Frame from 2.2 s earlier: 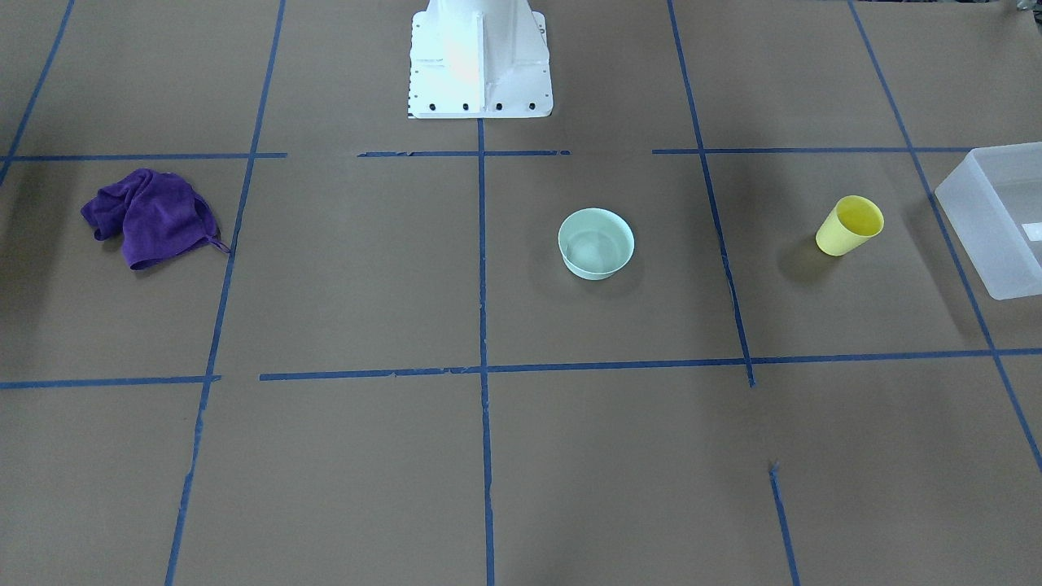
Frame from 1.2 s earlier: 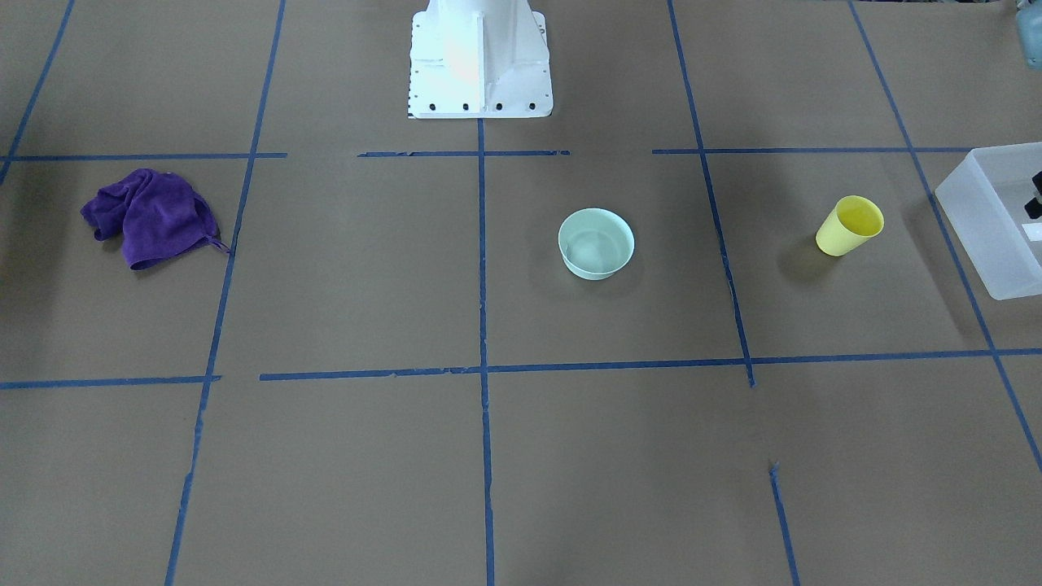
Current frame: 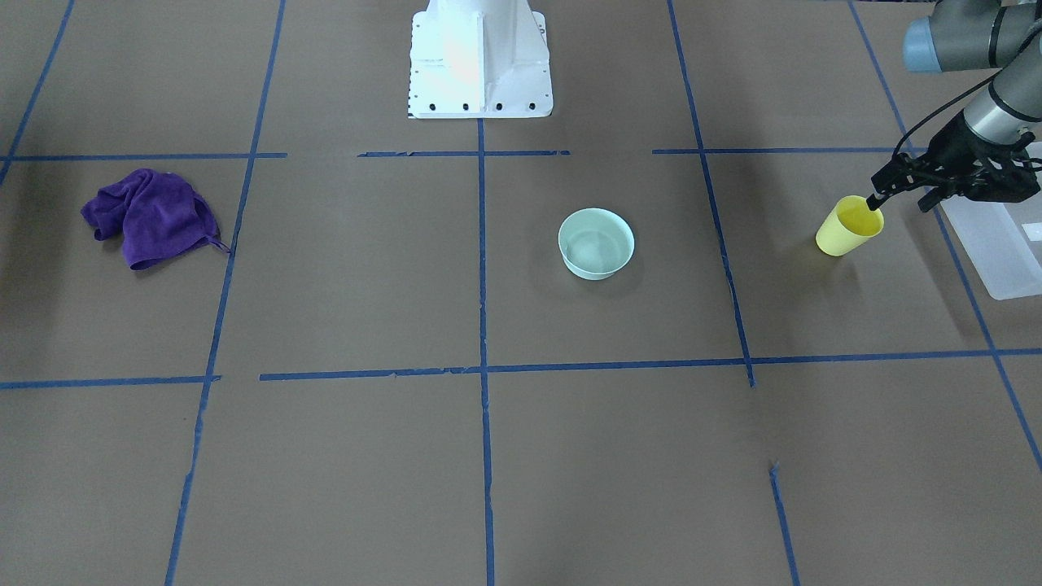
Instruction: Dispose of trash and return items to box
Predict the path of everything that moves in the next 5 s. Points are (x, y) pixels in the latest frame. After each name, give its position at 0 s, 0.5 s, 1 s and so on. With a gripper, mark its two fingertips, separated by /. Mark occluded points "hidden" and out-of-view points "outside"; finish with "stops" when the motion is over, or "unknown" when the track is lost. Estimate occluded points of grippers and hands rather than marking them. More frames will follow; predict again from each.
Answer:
purple cloth: (153, 216) (153, 216) (153, 216) (153, 216) (153, 216) (153, 216) (153, 216) (153, 216) (153, 216) (151, 213) (97, 214)
robot's left gripper: (917, 209)/(869, 207) (898, 213)/(852, 211) (879, 222)/(852, 220) (862, 217)/(861, 217) (892, 202)/(890, 202) (1023, 195)/(1020, 195) outside outside outside outside outside
robot's right gripper: outside outside outside outside outside outside (94, 217)/(33, 229) (174, 198)/(120, 215) (177, 196)/(129, 211) (150, 194)/(145, 195) (109, 195)/(105, 197)

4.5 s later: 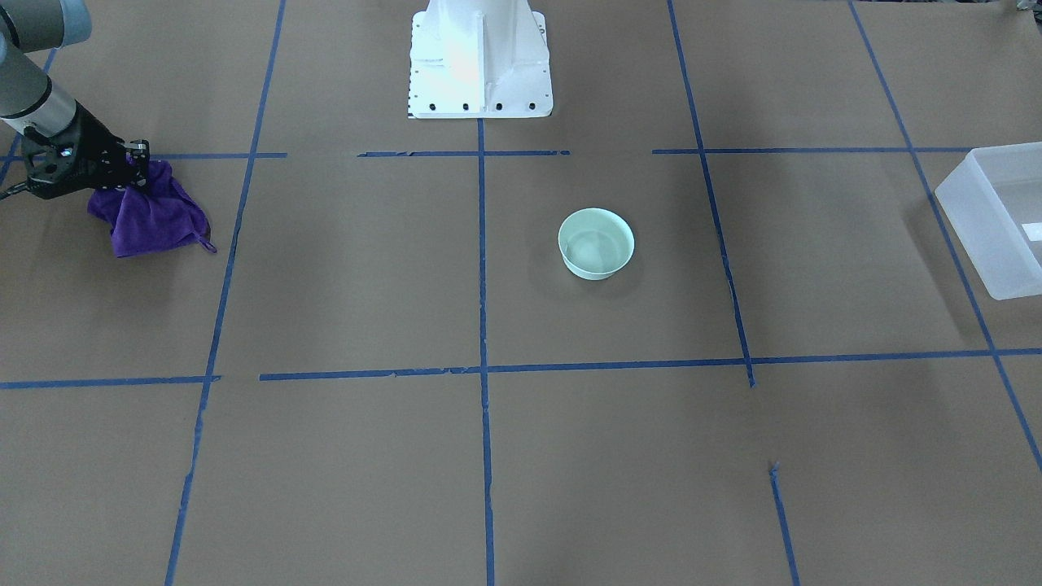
purple cloth: (151, 213) (96, 214) (41, 216) (0, 216) hidden hidden hidden hidden hidden hidden hidden
robot's left gripper: outside outside outside outside outside outside/(1036, 208) outside/(1036, 202) outside/(1024, 188) (993, 204)/(930, 191) (854, 211)/(797, 196) (728, 207)/(674, 197)
robot's right gripper: (149, 194)/(144, 195) (107, 196)/(104, 197) (23, 210)/(19, 211) outside outside outside outside outside outside outside outside

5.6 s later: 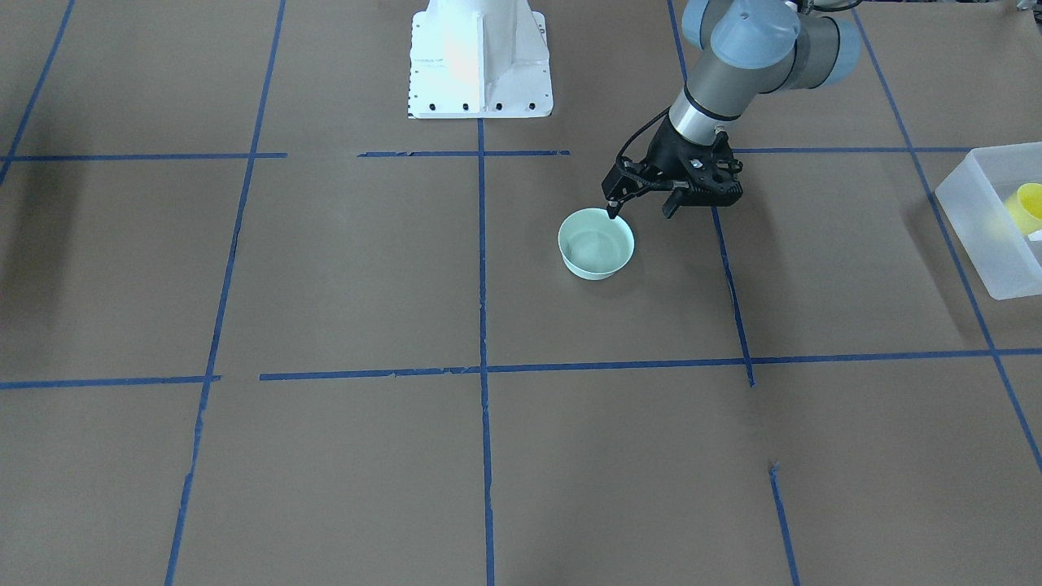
pale green bowl: (596, 243) (596, 243) (598, 241) (601, 238) (604, 236) (746, 249) (903, 264) hidden hidden hidden hidden
robot's left gripper: (664, 215)/(613, 215) (658, 231)/(609, 235) (649, 240)/(608, 243) (632, 241)/(619, 243) (643, 238)/(641, 239) (754, 262)/(752, 262) (941, 264)/(939, 264) outside outside outside outside

